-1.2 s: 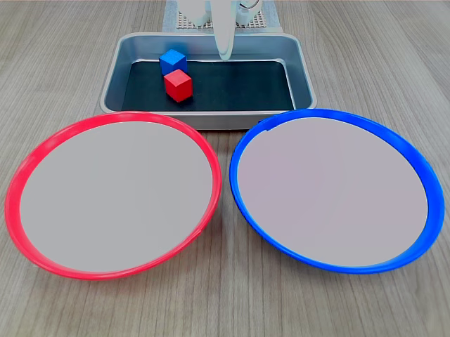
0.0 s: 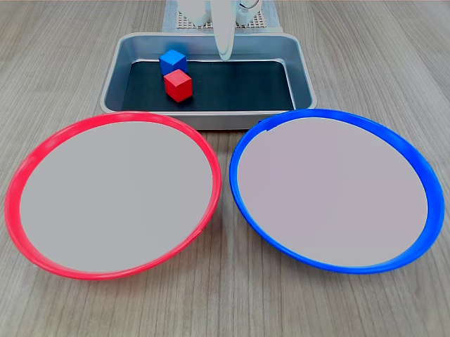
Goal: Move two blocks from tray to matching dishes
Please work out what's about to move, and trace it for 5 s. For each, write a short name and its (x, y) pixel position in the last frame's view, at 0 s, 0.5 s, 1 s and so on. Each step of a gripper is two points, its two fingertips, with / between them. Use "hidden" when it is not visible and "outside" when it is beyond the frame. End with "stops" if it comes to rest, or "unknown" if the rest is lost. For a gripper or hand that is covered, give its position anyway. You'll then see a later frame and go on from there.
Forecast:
red cube: (178, 86) (178, 86) (178, 86) (177, 86) (130, 135) (128, 165) (141, 188) (146, 197) stops
blue cube: (173, 63) (173, 63) (173, 63) (174, 64) (174, 64) (174, 64) (174, 64) (177, 59) (262, 110) (324, 160) (334, 183)
white robot gripper: (224, 55)/(225, 60) (197, 61)/(208, 69) (161, 68)/(184, 81) (170, 76)/(190, 94) (133, 125)/(143, 148) (135, 105)/(152, 125) (151, 64)/(179, 80) (164, 48)/(189, 63) (248, 100)/(273, 118) (274, 110)/(295, 127) (229, 72)/(238, 81)

